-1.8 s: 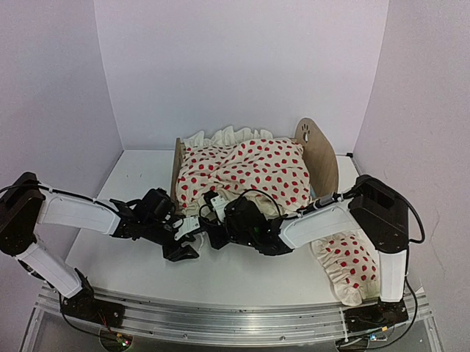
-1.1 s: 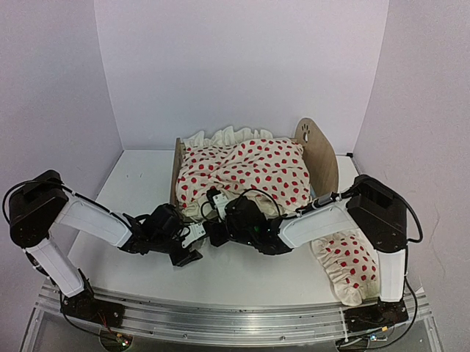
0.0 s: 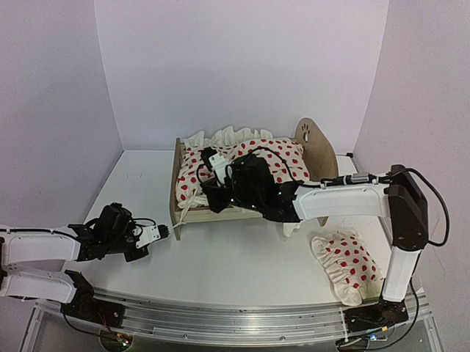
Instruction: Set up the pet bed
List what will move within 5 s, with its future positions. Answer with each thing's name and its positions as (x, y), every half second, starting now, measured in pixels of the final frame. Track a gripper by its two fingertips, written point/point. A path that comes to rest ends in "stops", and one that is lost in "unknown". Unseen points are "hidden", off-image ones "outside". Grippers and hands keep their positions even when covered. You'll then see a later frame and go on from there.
robot's left gripper: (150, 240)/(150, 241) (152, 245)/(152, 245) (157, 248)/(157, 248) (156, 250)/(155, 259) (141, 247)/(141, 267) (181, 172)/(185, 198) (194, 198)/(194, 201) (178, 186)/(178, 187) (174, 188)/(175, 189) (179, 192)/(176, 218) (246, 166)/(247, 192)
robot's right gripper: (203, 186)/(203, 186) (203, 163)/(203, 163) (201, 164)/(201, 164) (170, 214)/(170, 214) (173, 256)/(180, 249) (239, 176)/(262, 172) (287, 193)/(297, 193) (294, 170)/(294, 170) (290, 160)/(292, 160) (287, 166)/(304, 167) (307, 172)/(324, 172)

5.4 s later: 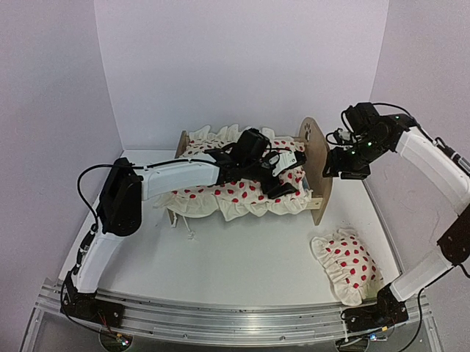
large ruffled strawberry-print cushion: (237, 174) (230, 172) (223, 171) (217, 169) (218, 168) (220, 169) (223, 172) (225, 173) stops
robot's left gripper: (287, 170)/(294, 191) (290, 180)/(291, 181) (257, 140)/(257, 140) (249, 136)/(249, 136) (249, 132)/(249, 133) (251, 132)/(251, 133) (259, 154)/(259, 154) (252, 166)/(252, 167) (252, 166)/(252, 166) (252, 165)/(252, 165) (257, 165)/(257, 165)
robot's right gripper: (324, 175)/(341, 177) (322, 178)/(338, 178) (306, 156)/(316, 157) (273, 173)/(280, 173) (274, 169)/(275, 169) (303, 146)/(303, 146) (283, 214)/(290, 213) (292, 198)/(297, 198) (282, 200)/(289, 198) (280, 195)/(282, 194) (305, 167)/(305, 167)

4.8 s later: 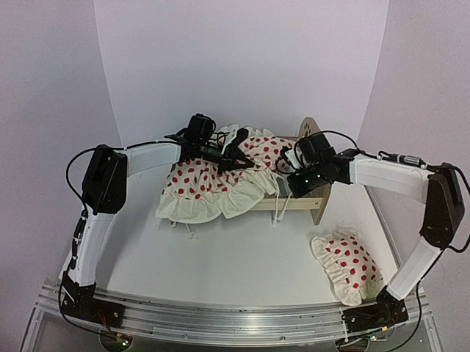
large ruffled strawberry-print cushion: (225, 173) (231, 174) (231, 174) (232, 174) (232, 174) (233, 175) (234, 175) (236, 175) stops
robot's left gripper: (252, 164)/(252, 165) (271, 166)/(271, 166) (275, 166)/(275, 167) (277, 171)/(277, 171) (278, 171)/(278, 172) (277, 172)/(277, 173) (280, 177)/(280, 178) (293, 185)/(296, 195) (279, 171)/(282, 192) (263, 195)/(266, 214) (267, 205)/(267, 208)
robot's right gripper: (292, 186)/(292, 186) (315, 156)/(315, 156) (317, 159)/(317, 159) (322, 159)/(322, 159) (321, 167)/(321, 167) (314, 180)/(317, 175) (307, 192)/(322, 181) (318, 187)/(337, 180) (312, 198)/(331, 191) (307, 198)/(327, 192) (309, 209)/(328, 205)

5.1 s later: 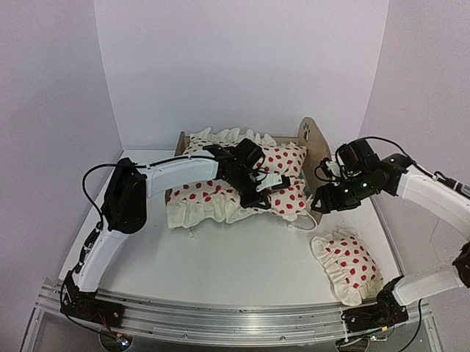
wooden pet bed frame: (251, 176) (249, 177) (244, 167) (241, 161) (240, 160) (239, 159) (239, 157) (239, 156) (237, 161) (235, 165) (234, 170)
large ruffled strawberry-print cushion: (238, 178) (236, 180) (231, 172) (228, 168) (228, 167) (227, 165) (227, 163) (227, 161) (225, 166) (223, 170) (222, 175)
robot's left gripper: (267, 204)/(267, 207) (269, 201)/(270, 203) (270, 180)/(271, 182) (267, 175)/(269, 177) (267, 173)/(268, 174) (267, 172)/(268, 173) (268, 170)/(269, 172) (268, 164)/(270, 165) (261, 168)/(262, 169) (254, 181)/(255, 184) (258, 183)/(259, 197)
robot's right gripper: (313, 207)/(331, 205) (316, 205)/(324, 206) (317, 196)/(324, 197) (304, 200)/(315, 201) (301, 190)/(313, 192) (292, 192)/(305, 196) (298, 185)/(314, 189) (305, 179)/(306, 180) (303, 195)/(303, 195) (299, 212)/(299, 212) (291, 229)/(291, 229)

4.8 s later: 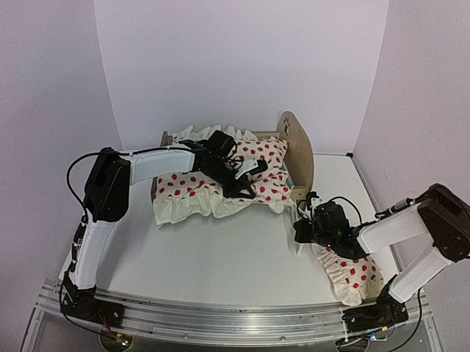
wooden pet bed frame: (234, 169) (232, 171) (230, 177) stops
large ruffled strawberry-print cushion: (222, 174) (221, 177) (219, 180) (219, 182) stops
robot's left gripper: (253, 192)/(254, 196) (268, 170)/(267, 189) (286, 186)/(285, 201) (283, 193)/(283, 193) (293, 185)/(293, 186) (277, 178)/(276, 199) (276, 227)/(270, 249) (289, 225)/(287, 244) (292, 236)/(292, 237) (289, 234)/(289, 235) (288, 232)/(288, 232)
robot's right gripper: (295, 225)/(295, 225) (293, 232)/(293, 232) (294, 240)/(294, 240) (293, 245)/(293, 245) (293, 261)/(293, 261) (283, 254)/(283, 254) (285, 254)/(285, 254) (286, 253)/(286, 253) (287, 251)/(287, 251) (299, 266)/(309, 268) (311, 258)/(323, 259)

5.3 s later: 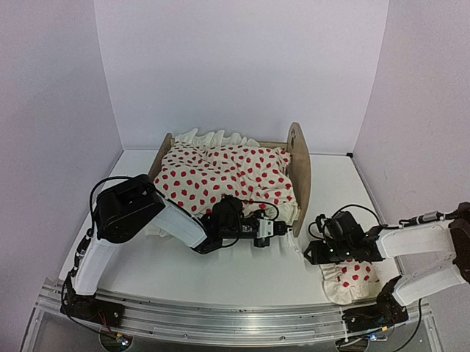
robot's left gripper: (289, 227)/(289, 228) (289, 226)/(289, 227) (288, 225)/(288, 226) (287, 225)/(287, 225) (286, 226)/(286, 226) (287, 228)/(287, 228) (290, 230)/(290, 232) (282, 225)/(282, 243) (274, 226)/(270, 246) (280, 237)/(277, 250) (279, 242)/(279, 242)
robot's right gripper: (305, 254)/(317, 253) (303, 230)/(315, 228) (299, 248)/(309, 246) (295, 251)/(305, 249) (298, 253)/(300, 252) (287, 264)/(287, 264) (280, 259)/(280, 259) (281, 258)/(281, 258) (279, 252)/(279, 252) (279, 248)/(279, 248) (281, 243)/(284, 243)

